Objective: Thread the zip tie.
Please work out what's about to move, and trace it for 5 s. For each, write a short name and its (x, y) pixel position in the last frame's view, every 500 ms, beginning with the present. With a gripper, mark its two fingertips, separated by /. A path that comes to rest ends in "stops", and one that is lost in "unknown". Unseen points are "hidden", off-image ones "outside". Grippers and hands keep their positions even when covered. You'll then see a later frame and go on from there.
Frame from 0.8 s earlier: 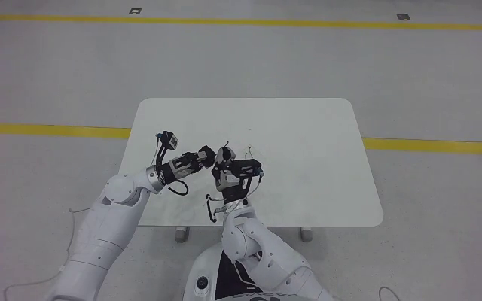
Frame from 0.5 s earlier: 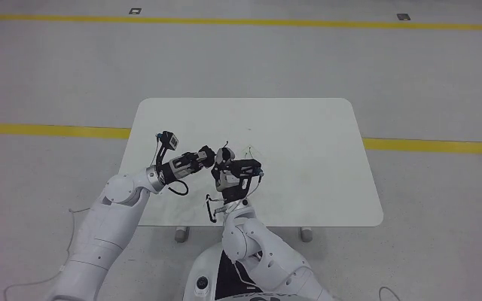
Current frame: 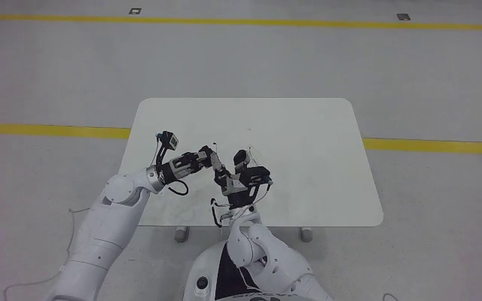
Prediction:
black zip tie: (216, 150) (212, 144) (202, 140) (197, 137) (202, 135) (203, 136) (205, 137) (205, 137) (205, 139) (202, 146) (208, 147)
robot's left gripper: (214, 152)/(214, 152) (210, 148)/(210, 148) (203, 147)/(203, 146) (200, 149)/(200, 148) (205, 147)/(205, 147) stops
robot's right gripper: (211, 154)/(240, 152) (209, 159)/(253, 151) (206, 167)/(254, 148) (211, 164)/(255, 140) (202, 170)/(243, 141) (203, 161)/(228, 141) (205, 156)/(216, 147) (208, 153)/(210, 151) (210, 151)/(210, 151) (216, 150)/(217, 149) (222, 149)/(222, 148)

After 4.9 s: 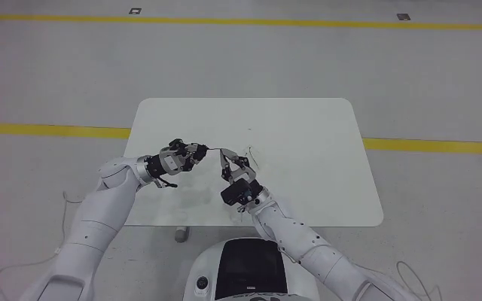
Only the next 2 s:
black zip tie: (207, 147) (213, 147) (219, 147) (222, 147) (223, 147)
robot's right gripper: (220, 149)/(221, 149) (228, 147)/(229, 147) (232, 146)/(232, 146) (236, 145)/(237, 144) (239, 145)/(239, 144)

